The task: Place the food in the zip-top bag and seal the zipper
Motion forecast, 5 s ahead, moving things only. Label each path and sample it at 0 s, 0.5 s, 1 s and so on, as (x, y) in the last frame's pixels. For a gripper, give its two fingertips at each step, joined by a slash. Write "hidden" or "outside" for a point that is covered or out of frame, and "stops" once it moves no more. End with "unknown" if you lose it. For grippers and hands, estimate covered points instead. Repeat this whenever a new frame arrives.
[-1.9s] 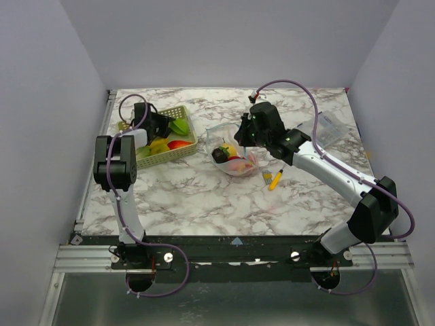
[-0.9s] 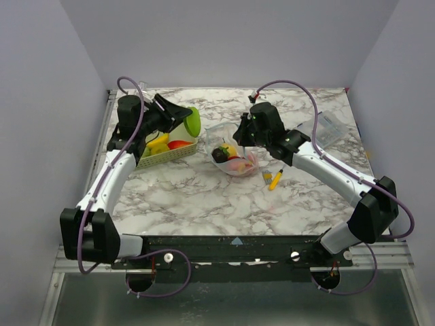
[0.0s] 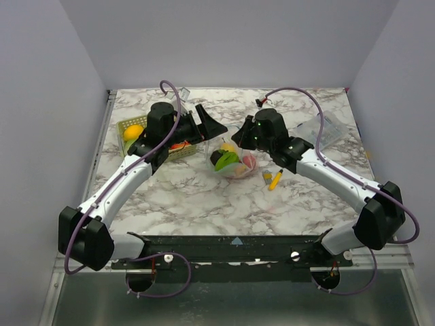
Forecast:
red-orange mango: (179, 145) (179, 145) (179, 145) (179, 145) (180, 146) (180, 147) (180, 144) (184, 131) (213, 136) (222, 144) (228, 157)
robot's left gripper: (213, 132)/(227, 128) (190, 124)/(207, 119) (163, 135)/(181, 125) (167, 142)/(182, 128) (171, 152)/(181, 136) (175, 157)/(181, 143) (176, 150)/(180, 142) (171, 129)/(179, 120) (208, 130)/(215, 128) (219, 129)/(227, 130) (211, 123)/(227, 125)

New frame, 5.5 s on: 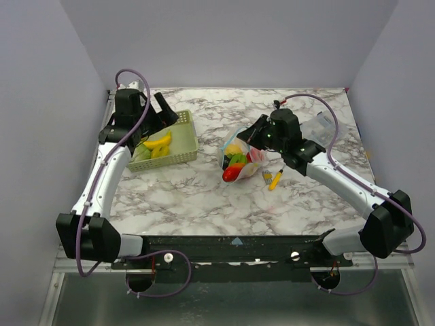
yellow star fruit: (160, 151) (160, 151) (160, 151) (171, 144) (173, 142) (171, 143) stops
yellow banana: (157, 142) (157, 142) (157, 142) (167, 134) (169, 133) hidden hidden hidden (161, 134) stops
light green perforated basket: (160, 141) (160, 141) (160, 141) (168, 134) (169, 133) (167, 133) (163, 134) stops
pale green cabbage: (139, 152) (139, 152) (139, 152) (149, 145) (152, 144) hidden hidden hidden (142, 143) stops
robot's left gripper: (156, 126)/(177, 116) (127, 156)/(145, 139) (127, 157)/(142, 140) (145, 146)/(162, 131) (161, 135)/(179, 123) (158, 144)/(178, 142) (159, 146)/(177, 147) (168, 146)/(172, 146) (184, 136)/(187, 135) (168, 125)/(187, 124) (157, 139)/(176, 139)

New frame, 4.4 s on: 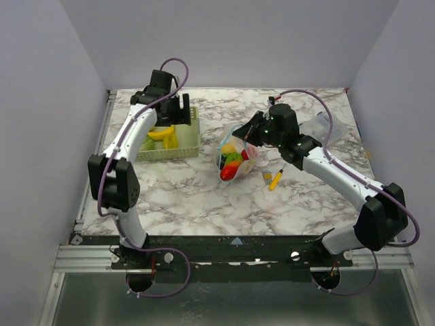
yellow star fruit: (171, 142) (170, 142) (169, 142) (172, 148) (175, 155) (170, 156) (169, 155) (171, 154) (171, 155) (171, 152) (202, 157)
yellow banana: (161, 134) (162, 135) (160, 136) (162, 140) (165, 146) (164, 146) (163, 146) (163, 147) hidden (162, 146) hidden
light green perforated basket: (163, 134) (163, 134) (163, 134) (164, 139) (167, 145) stops
pale green cabbage: (142, 143) (142, 143) hidden hidden (145, 154) (145, 154) (145, 154) (145, 154) hidden (145, 154) (144, 154)
robot's left gripper: (170, 125)/(189, 123) (156, 140)/(176, 139) (162, 141)/(175, 141) (171, 145)/(175, 145) (178, 155)/(187, 156) (164, 155)/(182, 157) (170, 154)/(174, 154) (172, 143)/(191, 143) (159, 157)/(179, 161) (163, 155)/(176, 158) (200, 139)/(211, 141)

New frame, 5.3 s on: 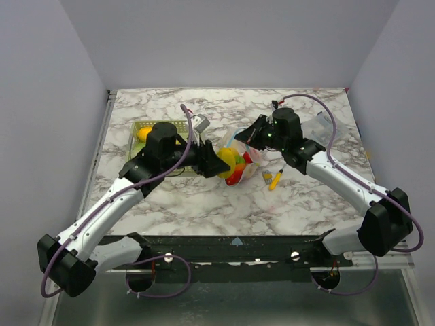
green star fruit: (236, 163) hidden (236, 164) (235, 164) (244, 160) stops
red-orange mango: (236, 174) (236, 175) (239, 174) (236, 175) (249, 164) stops
yellow star fruit: (226, 162) (234, 155) (236, 151) (235, 153) (241, 150) (251, 150) stops
dark purple round fruit: hidden hidden hidden hidden (228, 168) (234, 163) stops
red round fruit: (251, 157) (249, 156) (248, 156) (247, 157) (260, 161) (259, 159) stops
robot's left gripper: (221, 159)/(229, 165) (229, 144)/(241, 155) (222, 147)/(236, 156) (223, 169)/(231, 171) (238, 159)/(238, 159) (229, 162)/(229, 162) (224, 152)/(227, 151) (181, 138)/(196, 131) (164, 153)/(170, 136) (165, 156)/(168, 142) (160, 151)/(160, 139)
robot's right gripper: (236, 136)/(236, 136) (233, 135)/(233, 135) (234, 135)/(234, 135) (235, 135)/(235, 135) (250, 125)/(250, 125) (251, 138)/(251, 138) (253, 131)/(253, 131) (250, 134)/(250, 134) stops

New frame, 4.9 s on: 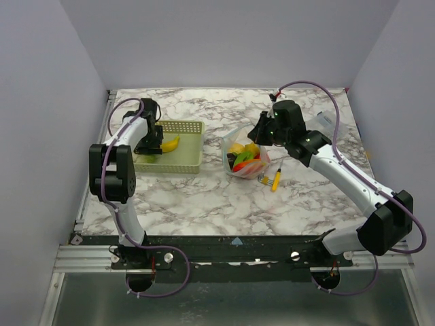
green star fruit: (243, 160) (245, 161) (247, 163) (246, 164) (246, 164) (246, 164) (246, 164) (243, 163) (239, 161) (235, 161) (233, 161)
red-orange mango: (247, 165) (249, 168) (250, 170) (249, 171) (249, 171) (249, 171) (249, 171) (247, 170) (242, 168) (238, 167) (236, 168)
yellow star fruit: (251, 150) (253, 152) (254, 154) (253, 154) (253, 154) (253, 154) (253, 154) (249, 152) (245, 151) (242, 150) (241, 149)
yellow banana: (163, 146) (163, 146) (163, 146) (163, 146) (163, 146) (164, 145) hidden (196, 119) (211, 132) (223, 134) (230, 141)
robot's left gripper: (160, 152)/(160, 139) (163, 151)/(163, 142) (160, 145)/(168, 131) (153, 125)/(168, 128) (159, 142)/(170, 152) (157, 143)/(163, 149) (161, 128)/(167, 133) (185, 116)/(194, 118) (210, 131)/(211, 128) (218, 127)/(219, 126) (229, 141)/(233, 140)
robot's right gripper: (249, 135)/(249, 135) (251, 136)/(251, 136) (253, 135)/(253, 135) (252, 137)/(252, 137) (249, 137)/(249, 137) (249, 138)/(249, 138) (249, 138)/(249, 138) (245, 136)/(245, 136) (245, 133)/(245, 133) (242, 132)/(242, 132) (241, 132)/(241, 132)

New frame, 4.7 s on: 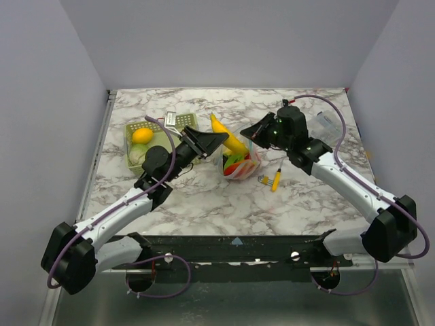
yellow banana: (228, 136) (231, 145) (233, 151) (234, 156) (221, 179) (198, 213) (182, 235) (181, 235) (181, 235) (181, 233) (182, 218)
robot's left gripper: (224, 134)/(227, 132) (230, 146)/(234, 144) (230, 151)/(234, 149) (212, 153)/(228, 155) (209, 160)/(224, 161) (225, 162)/(228, 161) (222, 154)/(222, 154) (220, 151)/(221, 151) (218, 152)/(218, 152) stops
robot's right gripper: (242, 132)/(242, 132) (240, 131)/(240, 131) (238, 134)/(238, 134) (239, 133)/(239, 133) (237, 135)/(237, 135) (233, 134)/(233, 134) (230, 131)/(242, 130) (193, 206)/(200, 184) (187, 232)/(192, 212) (185, 237)/(190, 221) (191, 218)/(192, 216)

